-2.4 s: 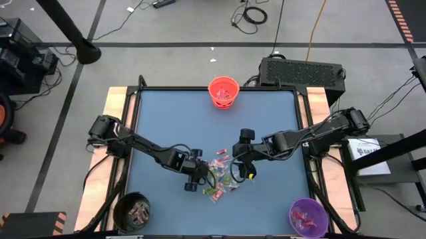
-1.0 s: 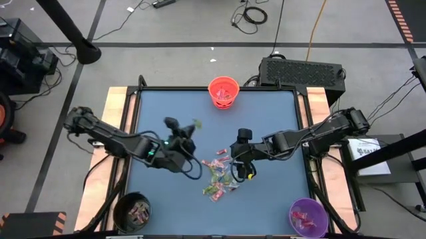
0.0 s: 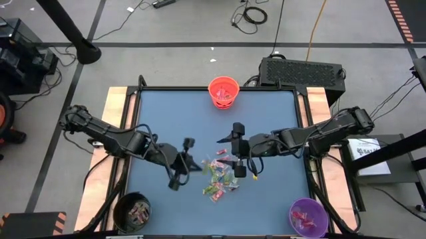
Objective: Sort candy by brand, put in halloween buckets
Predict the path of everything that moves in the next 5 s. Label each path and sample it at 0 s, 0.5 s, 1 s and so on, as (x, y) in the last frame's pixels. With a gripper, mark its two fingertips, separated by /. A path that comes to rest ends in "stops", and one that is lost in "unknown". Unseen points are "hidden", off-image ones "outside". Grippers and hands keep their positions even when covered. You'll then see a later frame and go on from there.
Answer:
green candy in clear wrapper: (206, 168) (204, 176) (209, 175) (211, 175) (211, 175) (211, 174) hidden hidden hidden (302, 214) (302, 214)
robot's left gripper: (202, 171)/(202, 171) (201, 177)/(201, 177) (207, 171)/(207, 171) (206, 174)/(206, 174) (206, 174)/(206, 174) (202, 166)/(199, 173) (202, 156)/(200, 168) (205, 158)/(203, 169) (206, 158)/(203, 169) (206, 157)/(203, 168) (201, 155)/(199, 166)
robot's right gripper: (217, 161)/(217, 144) (219, 175)/(215, 160) (216, 178)/(213, 169) (215, 174)/(213, 168) (213, 173)/(212, 171) (217, 168)/(217, 168) (272, 191)/(272, 191) (303, 216)/(303, 216) (309, 221)/(311, 215) (278, 181)/(280, 177) (230, 161)/(229, 156)

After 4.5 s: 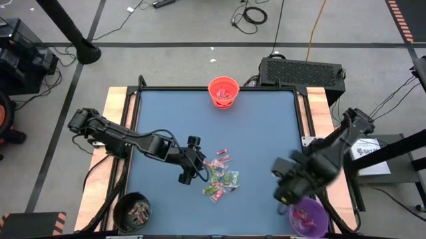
long red wrapped candy: (224, 159) (224, 159) (224, 159) (224, 157) (224, 152) (225, 146) (230, 137) (235, 128) (236, 119) (232, 109) (228, 99)
robot's left gripper: (206, 157)/(203, 168) (201, 155)/(199, 166) (200, 151)/(199, 162) (202, 151)/(201, 162) (201, 151)/(200, 161) (201, 151)/(200, 161) (202, 150)/(201, 161) (202, 149)/(201, 160) (210, 134)/(212, 145) (202, 117)/(208, 128) (202, 118)/(208, 128)
robot's right gripper: (278, 181)/(280, 177) (230, 161)/(229, 156) (231, 160)/(231, 155) (230, 161)/(231, 154) (230, 157)/(230, 156) (236, 136)/(236, 136) (250, 123)/(250, 123) (251, 124)/(251, 124) (238, 119)/(238, 119) (239, 78)/(239, 78) (232, 90)/(232, 90)

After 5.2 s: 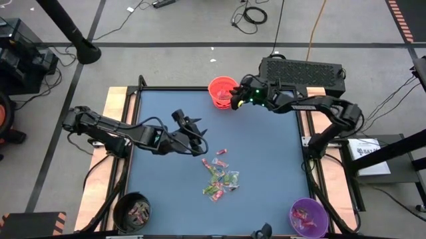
small pink and red candy: (206, 163) (206, 163) (206, 163) hidden hidden hidden hidden hidden (185, 168) hidden hidden
robot's left gripper: (201, 119)/(207, 129) (207, 140)/(208, 151) (209, 151)/(207, 161) (207, 159)/(203, 168) (206, 159)/(204, 165) (206, 161)/(204, 164) (203, 158)/(203, 160) (199, 154)/(199, 154) (183, 165)/(182, 170) stops
robot's right gripper: (230, 90)/(233, 88) (235, 128)/(236, 120) (239, 151)/(239, 144) stops

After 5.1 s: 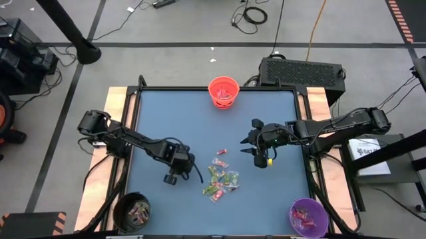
small pink and red candy: hidden (190, 152) (193, 136) (194, 132) (193, 134) (191, 141) (184, 161) (163, 185) (140, 208) (140, 213) (139, 214)
robot's left gripper: (183, 167)/(182, 170) (187, 156)/(187, 158) (194, 132)/(195, 135) (195, 130)/(195, 133) (194, 130)/(194, 132) (191, 136)/(191, 138) (187, 156)/(186, 159) (160, 185)/(159, 188) (132, 209)/(130, 212) (131, 208)/(128, 215) (166, 170)/(164, 178)
robot's right gripper: (240, 151)/(240, 144) (240, 151)/(240, 144) (240, 151)/(240, 144) (240, 151)/(240, 144) (240, 150)/(240, 144) (240, 150)/(240, 144) (240, 150)/(240, 144) (240, 150)/(240, 144) (240, 150)/(240, 144) (239, 150)/(239, 143) (228, 153)/(228, 146)

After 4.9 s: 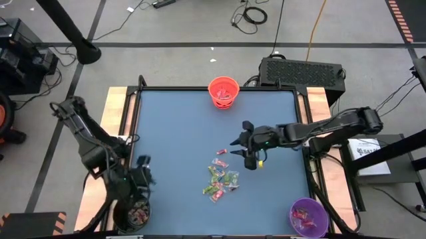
pink candy in clear wrapper: (220, 163) (220, 163) (220, 163) (220, 163) (221, 159) (227, 147) (239, 138) (252, 152) (275, 182) (289, 199) (295, 208)
robot's left gripper: (156, 184)/(154, 192) (178, 136)/(180, 143) (180, 129)/(182, 136) (181, 129)/(182, 136) (181, 129)/(182, 136) (181, 129)/(183, 136) (184, 133)/(185, 139) (193, 142)/(193, 149) (195, 147)/(194, 155) (200, 148)/(199, 156) (204, 146)/(204, 154)
robot's right gripper: (230, 152)/(230, 145) (226, 161)/(226, 155) (224, 169)/(225, 161) (227, 166)/(227, 162) (227, 164)/(227, 164) (229, 143)/(229, 143) (242, 148)/(242, 148) (249, 148)/(249, 148) (279, 181)/(279, 181) (311, 213)/(311, 213) (319, 222)/(320, 221)

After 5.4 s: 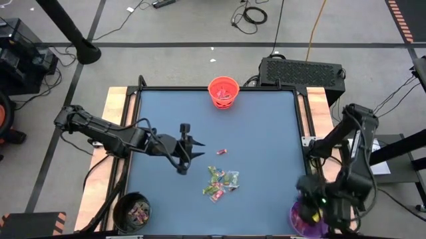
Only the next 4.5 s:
small green and yellow candy: (208, 190) (208, 190) (208, 190) (208, 190) (208, 190) hidden hidden hidden (188, 137) (187, 135)
robot's left gripper: (205, 145)/(205, 153) (208, 151)/(207, 158) (206, 171)/(205, 180) (201, 184)/(201, 193) (205, 185)/(206, 194) (207, 179)/(207, 186) (206, 184)/(205, 188) (201, 181)/(201, 184) (191, 141)/(193, 144) (187, 135)/(188, 138)
robot's right gripper: (296, 204)/(298, 201) (252, 159)/(254, 155) (234, 173)/(234, 170) (222, 187)/(222, 184) stops

